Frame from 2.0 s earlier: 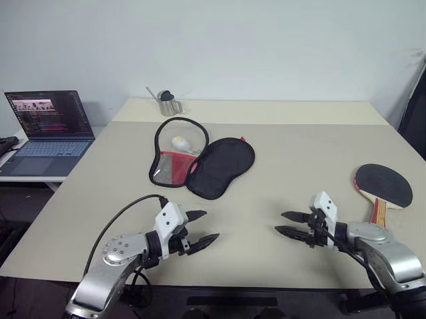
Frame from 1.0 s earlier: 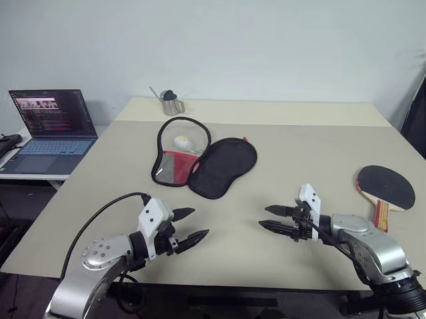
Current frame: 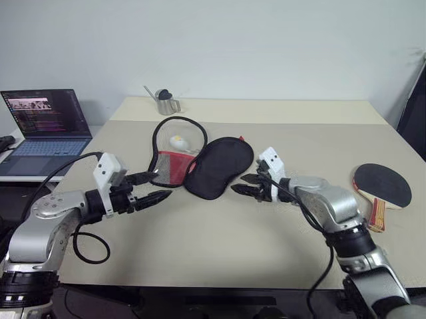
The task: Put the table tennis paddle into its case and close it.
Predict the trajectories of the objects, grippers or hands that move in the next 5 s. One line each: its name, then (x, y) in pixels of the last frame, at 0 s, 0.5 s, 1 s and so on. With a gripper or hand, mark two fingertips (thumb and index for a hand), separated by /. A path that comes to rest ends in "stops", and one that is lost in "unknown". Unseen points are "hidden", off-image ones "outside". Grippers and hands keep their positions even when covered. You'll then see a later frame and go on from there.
red and black paddle case: (199, 159) (199, 159) (196, 159) (191, 159) (205, 161) (230, 164) (244, 166) (253, 168) stops
table tennis paddle: (382, 192) (382, 192) (378, 190) (373, 187) (374, 188) (375, 188) (377, 189) (378, 189) stops
white plush zipper charm: (179, 142) (179, 142) (176, 143) (170, 144) (172, 148) (196, 148) (208, 148) (216, 149) stops
left gripper: (159, 174)/(172, 191) (148, 171)/(162, 187) (147, 171)/(161, 187) (148, 171)/(162, 187) (158, 160)/(172, 178) (175, 166)/(187, 185) (186, 169)/(197, 188) (194, 170)/(204, 190) (200, 168)/(209, 189) (210, 169)/(219, 191) (221, 172)/(228, 196)
right gripper: (240, 177)/(230, 187) (230, 177)/(224, 184) (218, 178)/(214, 181) (214, 180)/(212, 183) (242, 175)/(240, 177) (270, 177)/(268, 179) (285, 178)/(283, 181) (296, 179)/(293, 182) (301, 174)/(296, 181) (316, 166)/(308, 172) (343, 180)/(331, 186)

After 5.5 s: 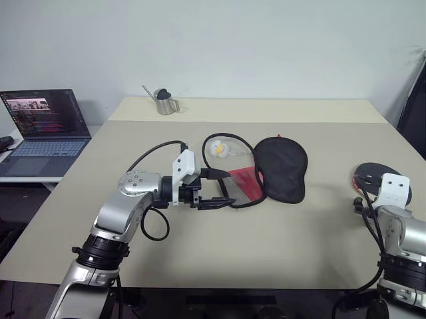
red and black paddle case: (256, 170) (256, 170) (253, 170) (244, 170) (244, 170) (246, 168) stops
table tennis paddle: (381, 191) (379, 191) (363, 187) (335, 179) (327, 173) (324, 159) (327, 147) (284, 152) (272, 156) (272, 161) (273, 162)
white plush zipper charm: (220, 150) (221, 150) (218, 150) (208, 151) (209, 151) (210, 151) (212, 151) stops
left gripper: (231, 175)/(236, 200) (230, 175)/(235, 200) (226, 177)/(232, 203) (222, 181)/(228, 206) (218, 182)/(224, 207) (217, 181)/(223, 207) (217, 181)/(224, 207) (200, 163)/(210, 185) (198, 161)/(209, 183) (198, 162)/(210, 183) (183, 163)/(197, 181)
right gripper: (369, 193)/(355, 201) (373, 196)/(358, 201) (363, 197)/(353, 199) (343, 194)/(334, 196) (334, 188)/(327, 190) (329, 174)/(322, 176) (333, 165)/(326, 167) (294, 167)/(286, 169) (280, 171)/(273, 173) (281, 174)/(272, 178) (278, 166)/(264, 175)

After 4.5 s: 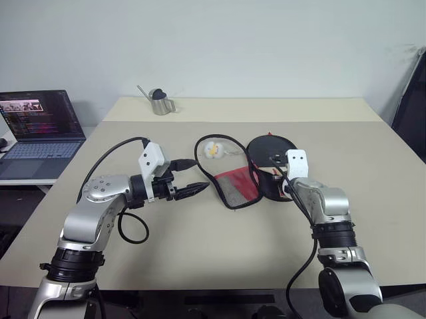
red and black paddle case: (248, 170) (248, 170) (248, 170) (253, 170) (254, 170) (258, 168) (285, 163) (281, 166) (283, 167) (280, 167) (274, 166)
table tennis paddle: (272, 161) (273, 162) (273, 162) (277, 163) (278, 163) (281, 163) (281, 163) (281, 163) (283, 164) (280, 164) (274, 163)
white plush zipper charm: (214, 150) (214, 150) (214, 150) (219, 150) (221, 150) (224, 149) (222, 149) hidden (224, 148) (220, 149) (214, 150)
left gripper: (198, 162)/(210, 183) (183, 163)/(197, 181) (168, 163)/(184, 179) (175, 168)/(190, 179) (196, 169)/(210, 185) (222, 170)/(234, 184) (268, 154)/(282, 167) (246, 149)/(258, 169) (211, 149)/(224, 173) (200, 151)/(214, 175) (199, 153)/(212, 177)
right gripper: (281, 174)/(272, 178) (278, 166)/(264, 175) (275, 158)/(256, 172) (272, 158)/(251, 177) (273, 158)/(252, 176) (274, 156)/(255, 173) (300, 144)/(280, 159) (316, 160)/(294, 171) (305, 154)/(289, 166) (303, 166)/(289, 175) (291, 170)/(281, 175)

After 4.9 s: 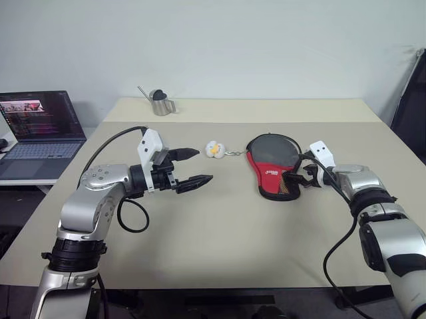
red and black paddle case: (275, 166) (271, 165) (251, 180) (238, 198) (242, 215) (245, 229) (248, 231) stops
table tennis paddle: (275, 163) (270, 163) (250, 176) (238, 192) (242, 207) (245, 219) (247, 221) stops
white plush zipper charm: (215, 150) (212, 151) (205, 154) (198, 161) (200, 168) (203, 173) (206, 175) stops
left gripper: (200, 152)/(213, 176) (196, 154)/(210, 179) (190, 185)/(199, 213) (187, 212)/(192, 243) (189, 223)/(193, 256) (191, 231)/(194, 266) (194, 230)/(196, 265) (196, 228)/(198, 264) (196, 219)/(202, 250) (195, 205)/(206, 231) (185, 184)/(202, 203)
right gripper: (293, 169)/(282, 175) (282, 173)/(278, 175) (263, 187)/(260, 190) (251, 204)/(248, 207) (254, 222)/(251, 226) (257, 238)/(253, 242) (260, 240)/(256, 245) (259, 242)/(256, 247) (259, 224)/(252, 236) (259, 195)/(247, 214) (252, 192)/(238, 211)

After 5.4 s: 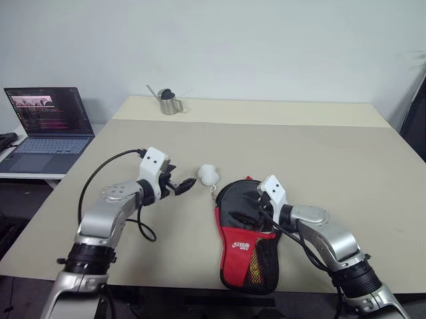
white plush zipper charm: (208, 175) (211, 173) (212, 172) (213, 171) (216, 169) (220, 168) hidden hidden hidden hidden hidden
white VR controller: hidden hidden hidden hidden hidden hidden hidden (45, 128) (50, 143) (39, 168) hidden
left gripper: (176, 167)/(196, 179) (197, 165)/(216, 177) (209, 168)/(224, 178) (214, 171)/(222, 176) (216, 170)/(223, 175) (218, 169)/(224, 174) (232, 167)/(237, 172) (245, 164)/(249, 170) (260, 170)/(263, 175) (269, 182)/(271, 187) (247, 168)/(250, 173)
right gripper: (244, 195)/(229, 213) (243, 196)/(228, 214) (245, 197)/(229, 215) (247, 198)/(230, 216) (247, 200)/(230, 219) (246, 201)/(230, 221) (251, 206)/(234, 225) (255, 210)/(237, 228) (257, 213)/(239, 232) stops
human hand: outside outside outside outside outside outside outside (49, 112)/(63, 112) (54, 127)/(78, 134) (45, 153)/(77, 159) outside

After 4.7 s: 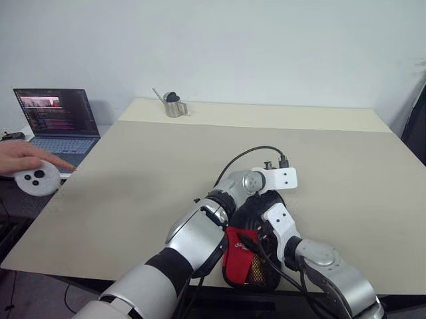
white plush zipper charm: hidden (216, 149) (210, 164) (253, 164) (270, 172) (267, 172) (267, 172) (267, 172) (266, 171) stops
left gripper: (273, 187)/(274, 192) (230, 155)/(235, 160) (212, 161)/(221, 167) (254, 163)/(262, 169) (269, 170)/(277, 178) (230, 148)/(250, 160) (233, 172)/(238, 195) (240, 181)/(248, 207) (245, 198)/(255, 221) (247, 199)/(257, 225) (245, 200)/(254, 227)
right gripper: (256, 215)/(238, 234) (254, 212)/(235, 231) (255, 210)/(238, 229) (258, 206)/(241, 223) (261, 205)/(243, 221) (262, 203)/(244, 220) (268, 205)/(249, 223) (274, 182)/(255, 200) (284, 163)/(267, 174) (268, 156)/(252, 163) (261, 166)/(252, 172)

